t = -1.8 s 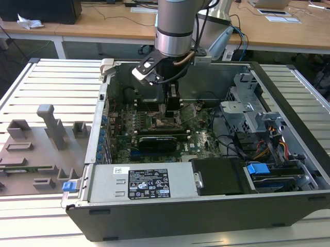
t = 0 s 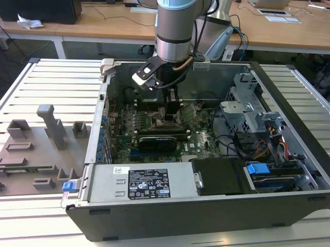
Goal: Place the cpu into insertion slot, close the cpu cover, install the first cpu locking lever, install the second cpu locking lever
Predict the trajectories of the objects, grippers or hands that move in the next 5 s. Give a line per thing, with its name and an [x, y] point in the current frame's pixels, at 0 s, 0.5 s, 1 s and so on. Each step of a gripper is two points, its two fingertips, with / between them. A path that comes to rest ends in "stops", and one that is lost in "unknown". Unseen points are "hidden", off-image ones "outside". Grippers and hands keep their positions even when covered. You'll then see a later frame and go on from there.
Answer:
gripper: [169, 119]/[167, 109] [168, 120]/[166, 110] [167, 122]/[165, 111] [166, 124]/[165, 114] [166, 125]/[164, 115] [166, 126]/[164, 116] [166, 126]/[164, 116] [166, 127]/[164, 115] [166, 126]/[164, 114] [166, 123]/[165, 113] [165, 119]/[165, 116]

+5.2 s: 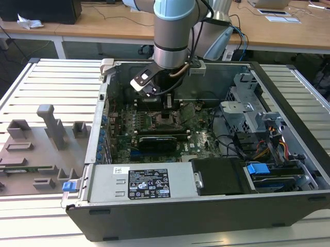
gripper: [165, 117]/[165, 117] [166, 114]/[166, 114] [166, 112]/[166, 112] [166, 112]/[166, 111] [166, 111]/[166, 111] [166, 110]/[166, 110] [166, 108]/[166, 108] [166, 106]/[166, 106] [167, 105]/[167, 105] [167, 104]/[167, 103] [167, 100]/[167, 100]

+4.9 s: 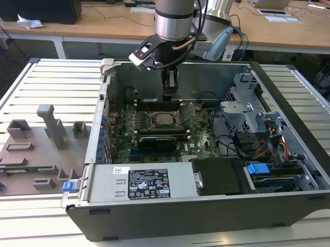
gripper: [167, 101]/[167, 101] [167, 99]/[167, 99] [167, 98]/[167, 98] [167, 96]/[167, 96] [168, 92]/[168, 92] [168, 92]/[168, 92] [168, 92]/[168, 92] [173, 92]/[173, 92] [180, 92]/[180, 92] [187, 92]/[187, 92] [193, 93]/[193, 92]

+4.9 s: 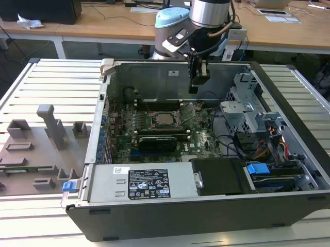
gripper: [192, 93]/[192, 92] [205, 93]/[205, 93] [211, 93]/[211, 93] [215, 93]/[215, 93] [217, 93]/[217, 93] [218, 93]/[218, 93] [219, 95]/[219, 95] [219, 96]/[219, 96] [217, 96]/[217, 96] stops

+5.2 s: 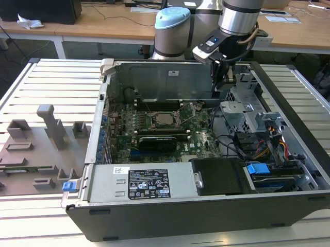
gripper: [215, 97]/[215, 96] [213, 98]/[213, 98] [212, 100]/[212, 99] [212, 101]/[212, 101] [212, 102]/[211, 102] [211, 103]/[211, 103] [211, 104]/[211, 104] [211, 105]/[211, 105] stops

